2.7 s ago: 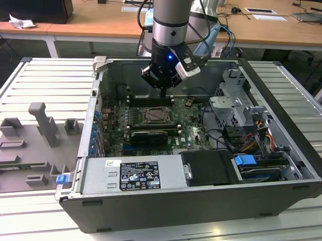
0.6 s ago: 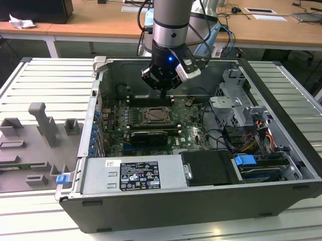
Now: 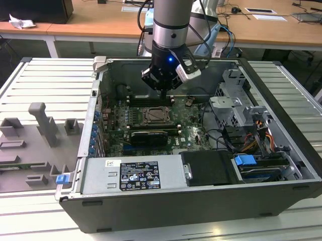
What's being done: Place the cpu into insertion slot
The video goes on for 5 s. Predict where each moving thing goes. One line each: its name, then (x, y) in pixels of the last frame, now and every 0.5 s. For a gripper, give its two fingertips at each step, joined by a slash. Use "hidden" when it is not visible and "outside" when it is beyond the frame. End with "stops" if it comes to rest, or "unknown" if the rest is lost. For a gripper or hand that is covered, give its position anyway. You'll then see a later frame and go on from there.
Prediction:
gripper: (163, 100)/(162, 100) (163, 101)/(163, 101) (163, 101)/(163, 101) (162, 102)/(162, 102) (163, 105)/(163, 105) (163, 111)/(163, 111) (162, 115)/(162, 115) (159, 117)/(159, 117) (154, 118)/(154, 118) (151, 122)/(151, 122) (149, 122)/(149, 122)

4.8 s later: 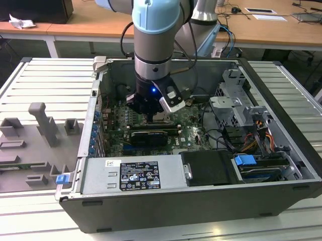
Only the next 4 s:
gripper: (150, 122)/(150, 122) (148, 123)/(148, 123) (146, 124)/(146, 124) (145, 124)/(145, 124) (144, 125)/(144, 125) (143, 126)/(143, 126) stops

